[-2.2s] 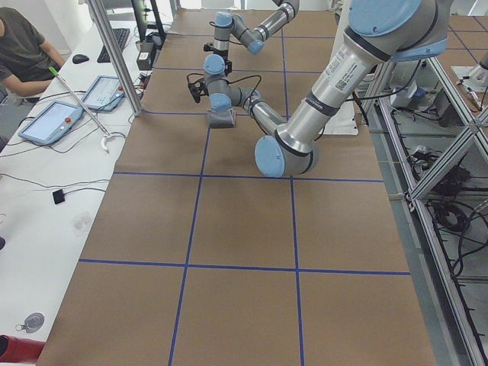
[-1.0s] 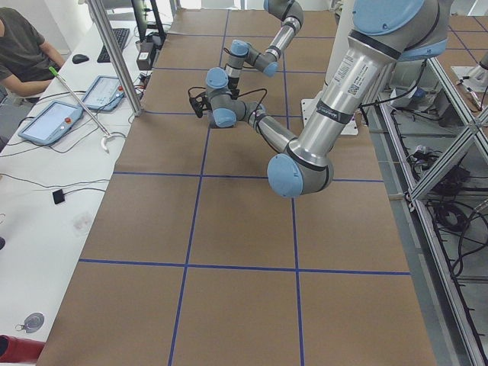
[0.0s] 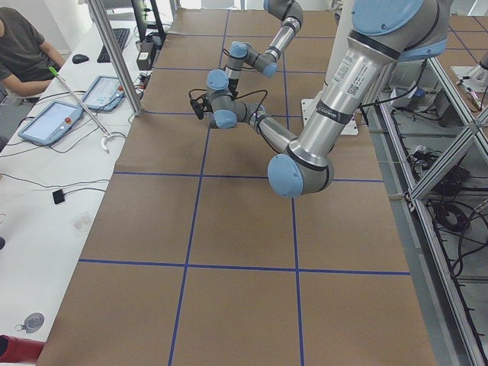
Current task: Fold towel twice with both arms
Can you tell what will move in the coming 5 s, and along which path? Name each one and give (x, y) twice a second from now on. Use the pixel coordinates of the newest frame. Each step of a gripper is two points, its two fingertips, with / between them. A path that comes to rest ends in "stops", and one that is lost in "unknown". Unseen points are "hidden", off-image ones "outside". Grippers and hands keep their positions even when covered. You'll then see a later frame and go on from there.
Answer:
robot's right gripper: (221, 109)/(226, 108) (221, 109)/(226, 108) (223, 109)/(225, 108) (224, 107)/(224, 107) (225, 105)/(225, 105) (227, 103)/(227, 103) (230, 106)/(230, 106) (231, 106)/(231, 106) (229, 106)/(234, 105) (228, 106)/(240, 105) (231, 110)/(243, 110)

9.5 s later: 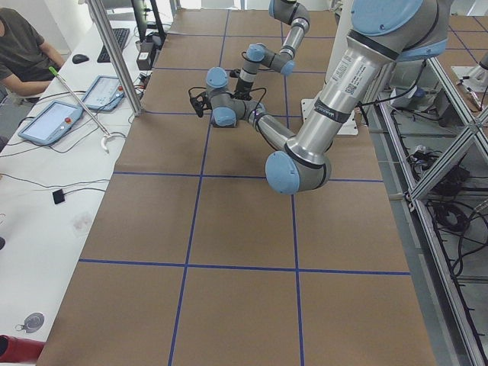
robot's left gripper: (218, 122)/(209, 107) (218, 122)/(209, 107) (218, 121)/(209, 106) (218, 121)/(209, 105) (218, 120)/(209, 105) (218, 120)/(209, 104) (218, 120)/(209, 105) (218, 120)/(209, 105) (217, 119)/(208, 104) (208, 124)/(201, 108) (201, 159)/(201, 141)
robot's right gripper: (234, 111)/(236, 111) (234, 110)/(234, 110) (232, 108)/(233, 108) (232, 107)/(232, 107) (232, 104)/(233, 104) (231, 103)/(232, 103) (230, 102)/(230, 102) (225, 100)/(229, 99) (219, 95)/(231, 94) (214, 86)/(226, 82) (210, 63)/(219, 58)

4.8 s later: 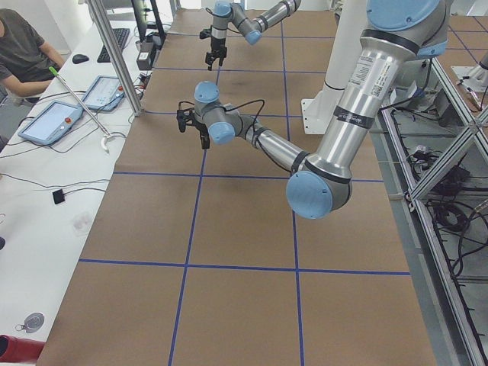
robot's left gripper: (204, 145)/(201, 127) (198, 187)/(204, 169) (202, 223)/(212, 202) (213, 239)/(220, 215) (222, 252)/(227, 226) (218, 260)/(223, 234) (217, 266)/(220, 240) (217, 275)/(220, 247) stops
robot's right gripper: (211, 71)/(221, 67) (214, 46)/(220, 41) (224, 25)/(227, 19) (230, 11)/(231, 5) (237, 9)/(238, 3) (240, 8)/(240, 2) (243, 8)/(242, 1) stops

